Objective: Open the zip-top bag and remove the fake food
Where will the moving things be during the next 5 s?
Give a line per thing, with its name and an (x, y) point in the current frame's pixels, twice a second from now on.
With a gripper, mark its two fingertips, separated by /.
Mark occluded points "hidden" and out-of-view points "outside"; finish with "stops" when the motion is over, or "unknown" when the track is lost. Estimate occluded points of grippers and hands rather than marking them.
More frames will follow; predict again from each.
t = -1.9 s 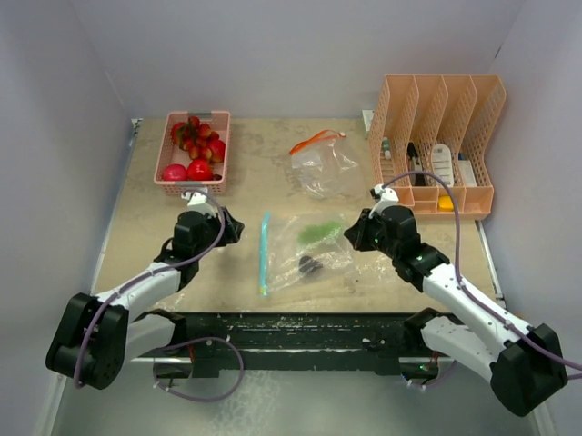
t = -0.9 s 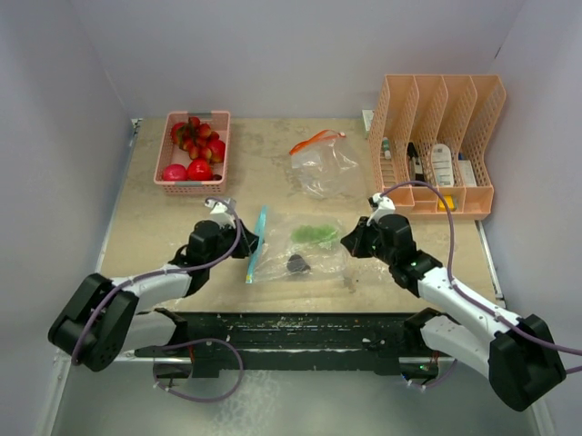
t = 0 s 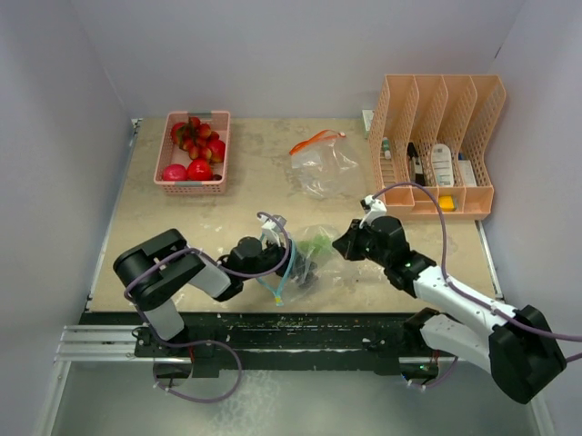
clear bag with blue zipper: (307, 261) (311, 268) (314, 275) (315, 276) (317, 276) stops
dark purple fake fruit: (306, 279) (307, 286) (311, 292) (318, 290) (321, 289) (324, 287) (328, 286) (325, 286) (323, 286) stops
robot's left gripper: (305, 260)/(316, 264) (317, 272)/(326, 278) (299, 274)/(303, 277) (280, 257)/(293, 263) (280, 259)/(291, 264) (278, 297)/(280, 298) (286, 289)/(289, 290) (292, 270)/(305, 273) (307, 272)/(308, 273) (295, 280)/(300, 282) (295, 262)/(314, 267)

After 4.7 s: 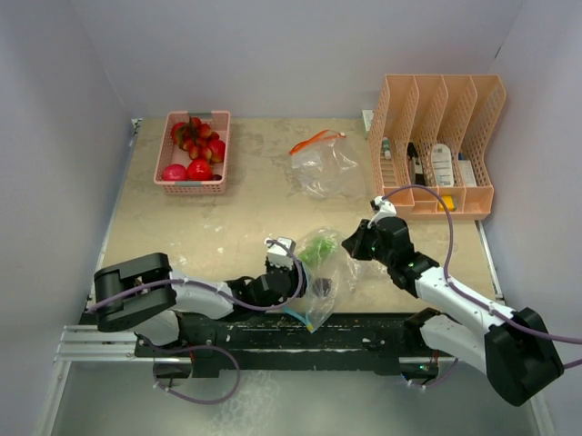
clear bag with blue zipper: (322, 275) (318, 273) (314, 270) (309, 265) (304, 260) (303, 261) (302, 262) (304, 256) (306, 255) (308, 260) (311, 263)
green fake grapes: (317, 251) (315, 250) (306, 245) (268, 225) (232, 200) (200, 159) hidden (180, 152) stops
dark purple fake fruit: (322, 287) (317, 285) (314, 281) (312, 274) (311, 268) (311, 268) (310, 270) (319, 268) (319, 271) (315, 278) (315, 282)
robot's left gripper: (296, 270)/(310, 274) (296, 259)/(303, 261) (292, 256)/(292, 256) (252, 247)/(253, 247) (226, 193)/(228, 193) (184, 151)/(184, 150) (179, 151)/(197, 141) (238, 227)/(241, 226) (255, 273)/(256, 273) (279, 265)/(280, 265) (292, 267)/(294, 267)
robot's right gripper: (343, 242)/(343, 242) (344, 242)/(344, 242) (346, 243)/(346, 243) (344, 235)/(344, 235) (343, 233)/(343, 233) (344, 232)/(344, 232) (342, 236)/(342, 236) (344, 223)/(344, 223) (346, 228)/(346, 228) (347, 236)/(347, 236) (343, 239)/(343, 239)

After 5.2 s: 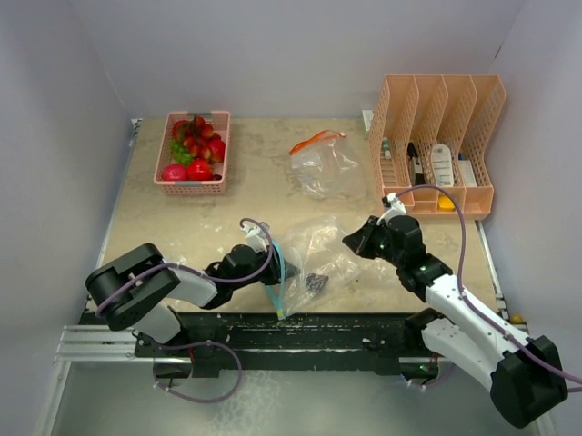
clear bag with blue zipper: (313, 263) (317, 266) (326, 275) (335, 278) (325, 277) (317, 274) (315, 273) (314, 274) (313, 272) (312, 235) (322, 143)
dark purple fake fruit: (316, 282) (323, 284) (330, 291) (332, 290) hidden hidden hidden (209, 172) (215, 172) stops
robot's left gripper: (295, 270)/(300, 270) (306, 275)/(318, 275) (325, 284)/(337, 288) (338, 282)/(348, 286) (312, 264)/(324, 269) (249, 218)/(263, 219) (194, 163)/(208, 159) (191, 156)/(206, 150) (198, 157)/(218, 148) (232, 192)/(252, 188) (219, 210)/(240, 207)
robot's right gripper: (344, 239)/(344, 239) (344, 241)/(344, 241) (347, 248)/(347, 248) (350, 256)/(350, 256) (350, 260)/(350, 260) (349, 252)/(349, 252) (347, 253)/(347, 253) (346, 252)/(346, 252) (347, 251)/(347, 251) (341, 207)/(341, 207) (349, 112)/(349, 112)

